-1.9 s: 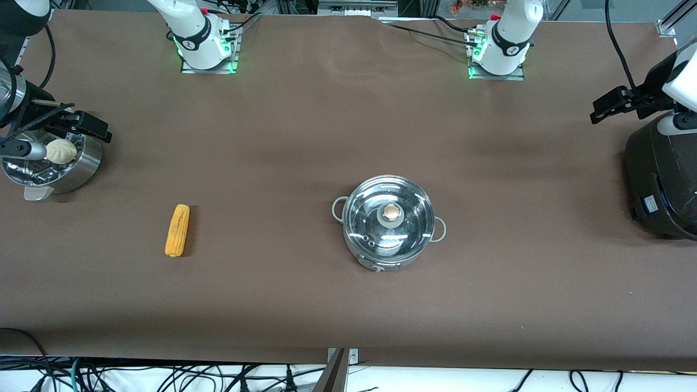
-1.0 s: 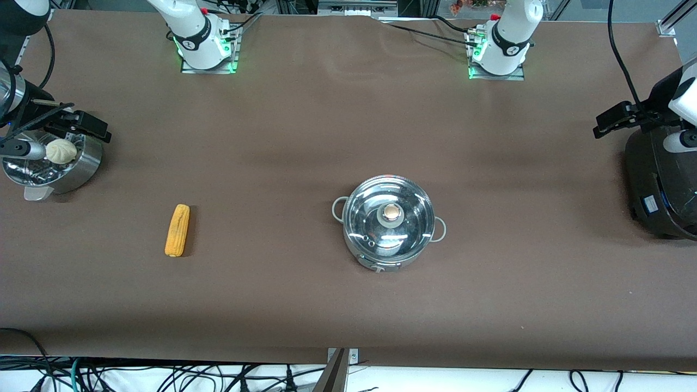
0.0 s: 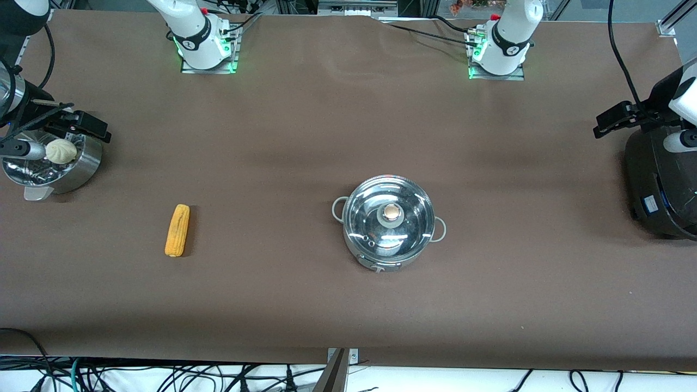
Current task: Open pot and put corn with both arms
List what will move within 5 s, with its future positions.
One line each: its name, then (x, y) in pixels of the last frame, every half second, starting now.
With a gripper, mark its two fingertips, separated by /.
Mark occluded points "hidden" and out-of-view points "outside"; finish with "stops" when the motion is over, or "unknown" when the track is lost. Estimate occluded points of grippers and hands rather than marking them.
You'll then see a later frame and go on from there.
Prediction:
robot's left gripper: (596, 133)/(641, 129) (596, 133)/(641, 129) (596, 133)/(641, 129) (596, 133)/(640, 129) (576, 141)/(619, 138) (524, 151)/(564, 152) (451, 172)/(488, 170) (390, 188)/(425, 183) (372, 200)/(406, 198) (373, 204)/(407, 202) (370, 206)/(403, 206)
robot's right gripper: (66, 134)/(107, 139) (65, 134)/(106, 139) (65, 135)/(106, 140) (92, 174)/(127, 178) (124, 215)/(155, 218) (150, 231)/(178, 233) (160, 234)/(188, 236) (165, 231)/(193, 232) (162, 232)/(183, 232) (165, 232)/(178, 232) (165, 231)/(174, 231)

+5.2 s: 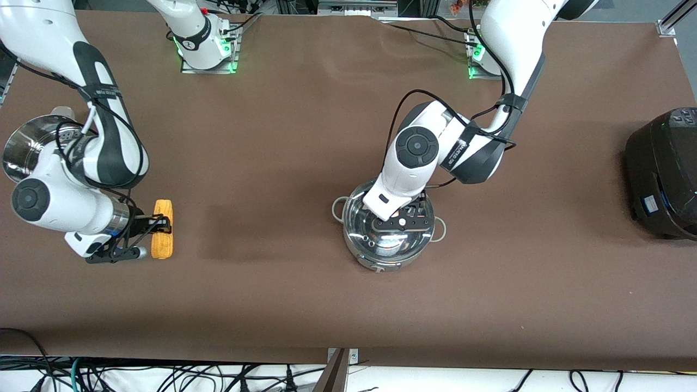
yellow corn cob: (162, 229) (153, 221) (148, 214) (172, 207) (200, 204) (235, 206) (289, 212) (344, 218) (370, 221) (381, 222) (388, 220)
glass pot lid with knob: (389, 217) (389, 217) (389, 217) (389, 217) (391, 216) (417, 217) (469, 222) (520, 228) (537, 229) stops
robot's left gripper: (372, 209)/(405, 208) (376, 212)/(408, 212) (377, 213)/(406, 212) (381, 213)/(399, 213) (380, 213)/(398, 213) (399, 207)/(418, 208) (480, 212)/(500, 215) (533, 215)/(551, 221) (542, 225)/(558, 230) (533, 222)/(549, 227) (529, 213)/(558, 223)
robot's right gripper: (158, 231)/(168, 230) (144, 223)/(155, 221) (143, 216)/(155, 214) (165, 210)/(177, 208) (197, 205)/(210, 203) (214, 209)/(227, 207) (280, 210)/(293, 209) (348, 218)/(359, 218) (367, 227)/(379, 227) (377, 226)/(388, 225) (388, 218)/(399, 217)

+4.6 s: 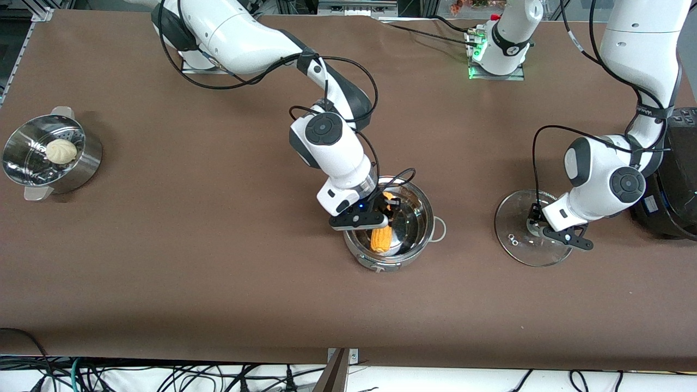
robot's left gripper: (533, 222)/(549, 227) (529, 210)/(559, 220) (555, 182)/(590, 192) (605, 136)/(650, 143) (620, 116)/(667, 116) (615, 118)/(661, 116) stops
robot's right gripper: (378, 225)/(389, 225) (389, 218)/(399, 217) (386, 225)/(397, 224) (373, 226)/(403, 223) (343, 208)/(379, 202) (221, 190)/(263, 188) (90, 189)/(135, 189) (41, 176)/(84, 183) (32, 121)/(77, 128) (51, 118)/(94, 123) (59, 122)/(101, 126)

